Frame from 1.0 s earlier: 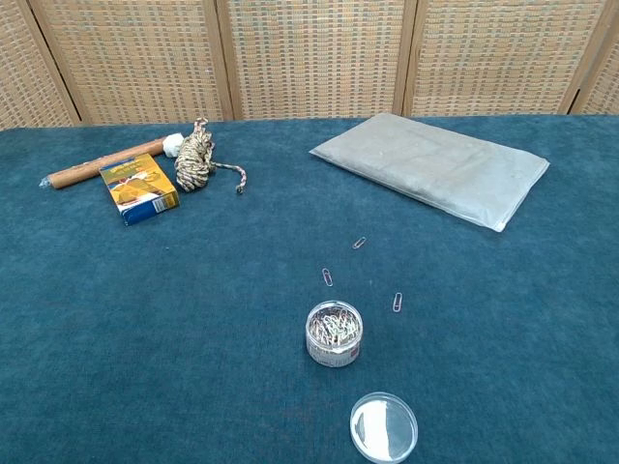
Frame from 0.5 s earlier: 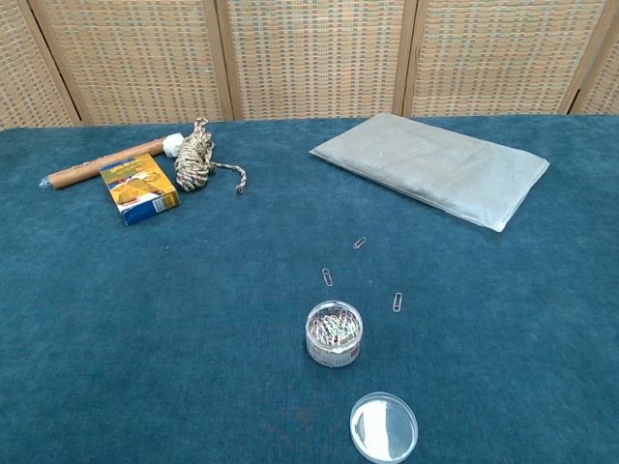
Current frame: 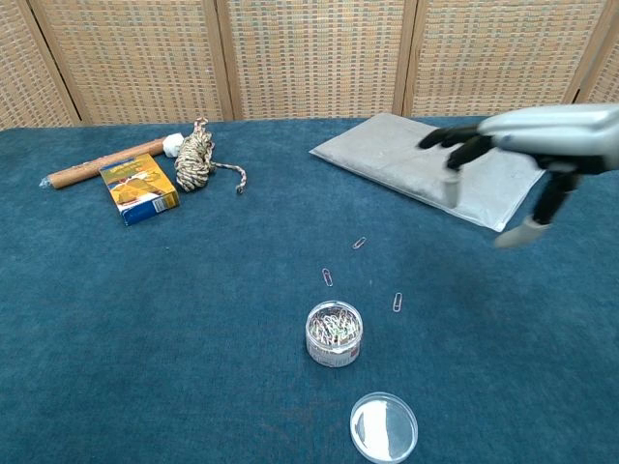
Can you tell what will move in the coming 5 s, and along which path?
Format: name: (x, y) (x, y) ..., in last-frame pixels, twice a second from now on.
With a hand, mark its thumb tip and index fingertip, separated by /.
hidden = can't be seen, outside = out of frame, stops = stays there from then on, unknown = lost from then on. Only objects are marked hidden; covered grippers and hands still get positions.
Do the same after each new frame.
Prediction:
metal paper clip: (398, 303) (398, 303) (398, 303) (398, 301) (403, 298) hidden hidden hidden hidden (331, 326) (331, 326)
robot hand: (497, 243)/(452, 204) (443, 275)/(420, 253) (411, 295)/(396, 280) (399, 306)/(387, 292) (400, 308)/(394, 298) (401, 301)/(406, 293) (372, 288)/(379, 279) (326, 301)/(336, 291) (324, 318)/(312, 300) (364, 283)/(310, 230) (407, 242)/(338, 154)

